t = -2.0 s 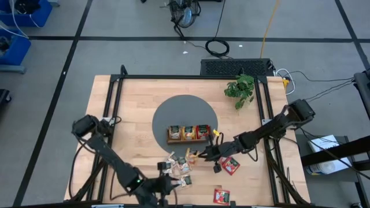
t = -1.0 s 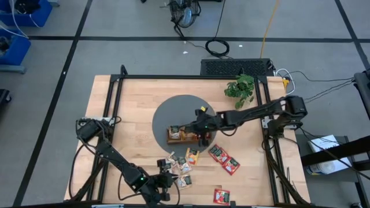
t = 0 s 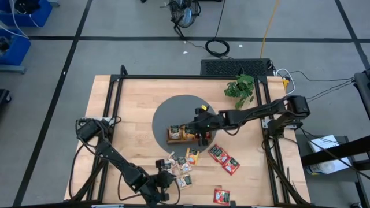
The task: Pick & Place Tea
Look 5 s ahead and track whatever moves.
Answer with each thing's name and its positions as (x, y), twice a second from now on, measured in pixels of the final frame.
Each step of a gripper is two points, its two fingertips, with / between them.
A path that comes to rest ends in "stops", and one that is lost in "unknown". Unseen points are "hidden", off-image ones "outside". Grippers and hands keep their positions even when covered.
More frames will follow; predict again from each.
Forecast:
white and green tea packet: (167, 169) (167, 169) (168, 168) (170, 167) (172, 167) (174, 167) (174, 166) (176, 166) (178, 166) stops
robot's left gripper: (177, 177)/(177, 179) (166, 179)/(167, 180) (167, 178)/(167, 179) (165, 174)/(165, 175) (166, 173)/(167, 175) (167, 173)/(168, 175) (168, 172)/(169, 174) stops
robot's right gripper: (189, 132)/(188, 126) (187, 159)/(186, 157) (178, 165)/(177, 163) (178, 164)/(177, 159) (180, 164)/(179, 159) (181, 164)/(180, 159) (181, 167)/(181, 164) (178, 162)/(178, 159) (179, 163)/(180, 160) (182, 167)/(182, 165) (180, 167)/(180, 167)

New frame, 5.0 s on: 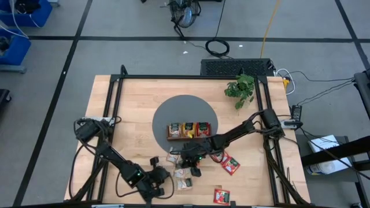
white and green tea packet: (180, 166) (180, 157) (178, 131) (174, 130) stops
robot's left gripper: (170, 174)/(171, 176) (170, 176)/(170, 178) (170, 176)/(170, 178) (169, 176)/(170, 178) (169, 176)/(169, 178) (169, 176)/(169, 178) (169, 176)/(169, 178) (169, 175)/(169, 176) (185, 176)/(186, 177) (197, 173)/(197, 174) (202, 175)/(201, 177)
robot's right gripper: (180, 167)/(180, 167) (182, 161)/(182, 161) (179, 126)/(179, 126) (178, 125)/(178, 125) (177, 127)/(177, 127) (178, 129)/(177, 128) (178, 127)/(177, 121) (195, 141)/(195, 141) (219, 155)/(219, 155) (226, 160)/(226, 159) (228, 156)/(228, 156)

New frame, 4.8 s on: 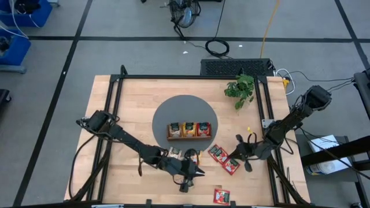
red tea packet: (221, 157) (221, 157) (220, 159) (215, 164) (212, 168) stops
robot's right gripper: (228, 158)/(228, 158) (226, 152)/(226, 152) (225, 154)/(225, 154) (218, 163)/(218, 163) (220, 165)/(220, 165) (218, 172)/(218, 172) (213, 178)/(213, 178) (213, 179)/(213, 179) (213, 180)/(212, 179) (217, 169)/(217, 163) (216, 166)/(216, 161)

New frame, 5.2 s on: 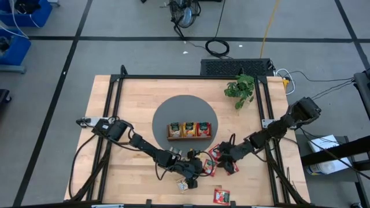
red tea packet: (209, 168) (210, 167) (210, 167) (210, 165) (214, 164) (213, 165) (211, 163) (208, 162) (206, 140) (204, 129) (203, 129)
robot's left gripper: (202, 171)/(202, 173) (202, 171)/(202, 173) (203, 171)/(203, 172) (204, 168)/(204, 170) (207, 168)/(207, 170) (206, 171)/(206, 172) (202, 177)/(202, 179) (192, 175)/(192, 176) (188, 181)/(187, 182) (186, 182)/(186, 184) (185, 183)/(185, 184)
robot's right gripper: (216, 166)/(216, 162) (215, 165)/(216, 161) (215, 164)/(215, 161) (215, 165)/(216, 161) (214, 163)/(215, 160) (215, 162)/(215, 161) (214, 165)/(214, 165) (211, 164)/(211, 164) (209, 132)/(209, 132) (206, 127)/(206, 127) (206, 128)/(206, 128)

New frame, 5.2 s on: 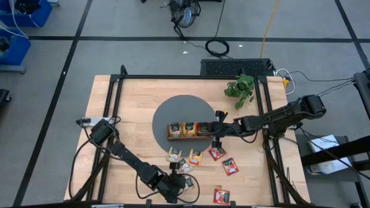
robot's left gripper: (185, 182)/(185, 184) (184, 181)/(184, 183) (172, 179)/(172, 180) (175, 172)/(176, 174) (177, 170)/(177, 172) (177, 169)/(178, 171) (197, 167)/(197, 169) (196, 164)/(196, 166) (193, 163)/(193, 165) (193, 161)/(193, 163) (192, 160)/(192, 162)
robot's right gripper: (206, 128)/(206, 128) (208, 130)/(208, 127) (210, 131)/(211, 126) (222, 159)/(221, 154) (227, 157)/(225, 154) (226, 156)/(226, 156) (218, 166)/(218, 165) (204, 166)/(204, 166) (200, 157)/(200, 157) (201, 154)/(201, 154) (200, 153)/(200, 153)

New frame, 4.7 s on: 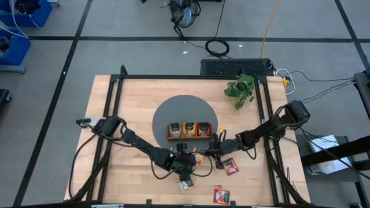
yellow tea packet: (198, 157) (199, 156) (201, 156) (201, 156) (201, 156) (201, 156) (202, 157) (199, 153) (193, 141) (188, 128) (187, 129)
robot's left gripper: (192, 160)/(192, 161) (192, 160)/(192, 162) (192, 160)/(192, 162) (192, 160)/(193, 162) (193, 161)/(193, 162) (193, 161)/(193, 163) (193, 161)/(193, 163) (193, 168)/(193, 169) (177, 169)/(177, 171) (173, 170)/(173, 171) (173, 168)/(173, 170)
robot's right gripper: (202, 154)/(202, 154) (202, 154)/(202, 153) (207, 154)/(207, 149) (207, 152)/(208, 147) (204, 154)/(205, 149) (201, 154)/(202, 150) (202, 154)/(202, 154) (202, 153)/(202, 153) (194, 138)/(194, 138) (188, 130)/(188, 130) (187, 132)/(187, 131)

